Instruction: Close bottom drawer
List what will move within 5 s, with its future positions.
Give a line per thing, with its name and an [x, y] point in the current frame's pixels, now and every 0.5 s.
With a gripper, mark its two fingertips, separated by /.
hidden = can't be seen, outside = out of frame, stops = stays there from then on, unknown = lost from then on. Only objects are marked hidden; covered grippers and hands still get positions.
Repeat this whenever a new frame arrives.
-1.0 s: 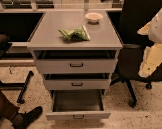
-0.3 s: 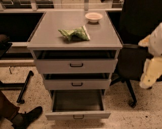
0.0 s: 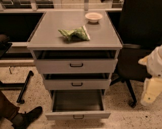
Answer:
robot gripper: [138, 62]/[144, 104] [135, 77]/[144, 117] [133, 79]/[142, 120] [127, 89]/[135, 125] [122, 95]/[130, 128] [119, 99]/[127, 128] [111, 110]/[120, 128] [103, 117]/[114, 128] [99, 119]/[109, 128] [95, 117]/[105, 128] [90, 113]/[98, 128]

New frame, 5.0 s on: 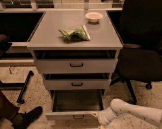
gray drawer with black handle: [78, 105] [78, 105] [78, 105] [78, 104] [78, 104] [78, 104] [78, 104] [78, 104] [78, 103] [78, 98] [78, 93]
robot gripper: [90, 113]/[98, 128] [87, 111]/[95, 128] [87, 111]/[94, 128] [87, 111]/[94, 128] [87, 111]/[94, 128] [90, 113]/[97, 128] [89, 114]/[96, 128] [88, 114]/[94, 128] [86, 115]/[92, 128] [82, 109]/[87, 127] [81, 105]/[84, 123]

